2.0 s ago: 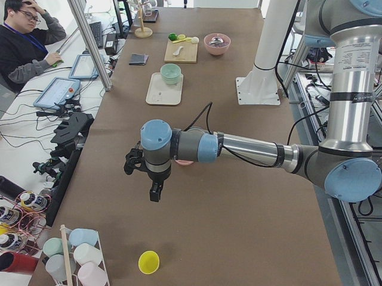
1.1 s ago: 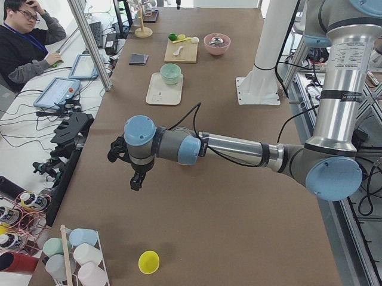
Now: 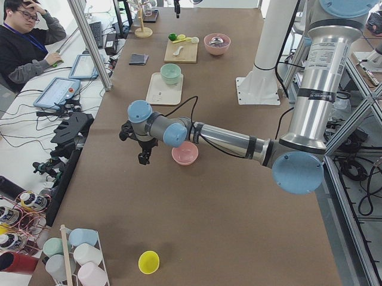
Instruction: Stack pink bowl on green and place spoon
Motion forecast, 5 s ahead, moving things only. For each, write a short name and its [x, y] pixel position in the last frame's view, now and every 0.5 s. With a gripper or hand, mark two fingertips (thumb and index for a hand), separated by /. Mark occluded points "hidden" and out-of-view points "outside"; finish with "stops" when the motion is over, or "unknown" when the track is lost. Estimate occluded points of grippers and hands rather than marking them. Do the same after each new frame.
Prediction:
small pink bowl: [185, 154] [185, 154] [185, 154] [185, 154] [185, 154] [185, 154] hidden hidden hidden [175, 69] [173, 68]
robot's left gripper: [147, 163]/[156, 147] [165, 164]/[172, 150] [178, 167]/[184, 156] [182, 165]/[184, 162] [182, 165]/[183, 163] [182, 164]/[183, 163] [182, 149]/[183, 148] [171, 117]/[171, 117] [175, 88]/[175, 87] [175, 75]/[175, 75] [171, 71]/[171, 71]
robot's right gripper: [177, 18]/[175, 12] [179, 24]/[177, 18] stops

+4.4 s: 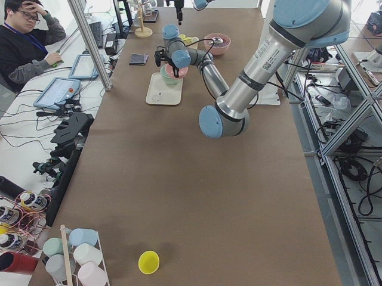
robot's left gripper: [177, 78]/[177, 77] [172, 71]/[172, 70] [171, 74]/[171, 73] [172, 75]/[172, 75] [172, 77]/[172, 76] [172, 77]/[172, 77] [172, 78]/[172, 75] [170, 79]/[170, 69] [162, 97]/[164, 84] [151, 132]/[158, 117] [151, 160]/[161, 144]
robot's right gripper: [179, 25]/[177, 19] [179, 25]/[177, 19] [179, 25]/[177, 19] [179, 25]/[177, 19] [179, 25]/[177, 19] [179, 25]/[177, 19] [179, 25]/[177, 19] [179, 26]/[177, 20] [178, 33]/[176, 26] [180, 41]/[175, 34] [180, 47]/[174, 41]

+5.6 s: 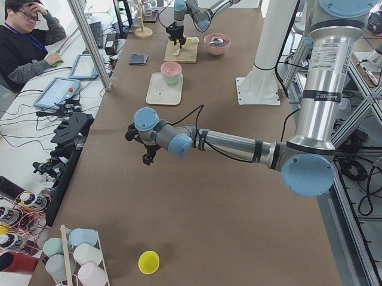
white spoon: [178, 51] [178, 51] [177, 51] [177, 51] [177, 51] [176, 51] [174, 50] [169, 47] [169, 49] [171, 55] [173, 61]
hand on the left: [33, 10]/[26, 5] [32, 10]/[23, 5] [32, 10]/[23, 5] [32, 10]/[23, 5] [32, 9]/[23, 5] [33, 8]/[26, 3] [33, 7]/[27, 2] [33, 5]/[28, 2] [27, 20]/[25, 23] stops
robot's right gripper: [180, 48]/[174, 45] [179, 49]/[175, 46] [179, 49]/[175, 47] [179, 49]/[175, 47] [180, 50]/[175, 48] [180, 50]/[176, 48] [178, 50]/[176, 49] [174, 48]/[173, 47] [175, 51]/[175, 50] [179, 59]/[179, 57] [181, 66]/[182, 64]

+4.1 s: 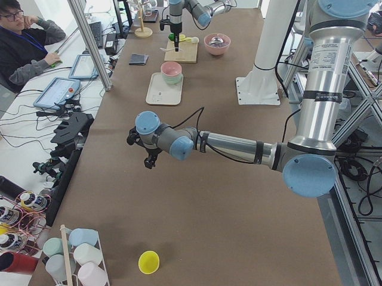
white spoon: [169, 49] [171, 56] [173, 62] [174, 67] [175, 71] stops
robot's left gripper: [154, 166]/[163, 149] [154, 166]/[163, 150] [155, 167]/[163, 151] [155, 168]/[163, 152] [155, 168]/[163, 152] [155, 169]/[164, 153] [158, 182]/[165, 164] [167, 206]/[174, 185] [174, 215]/[181, 193] [178, 214]/[183, 192] [180, 212]/[182, 189]
robot's right gripper: [176, 52]/[176, 50] [179, 60]/[180, 59] [181, 66]/[181, 65] [180, 69]/[180, 67] [178, 70]/[178, 68] [173, 71]/[175, 62] [163, 59]/[166, 50] [156, 38]/[157, 31] [162, 15]/[162, 9] [178, 4]/outside [190, 3]/outside

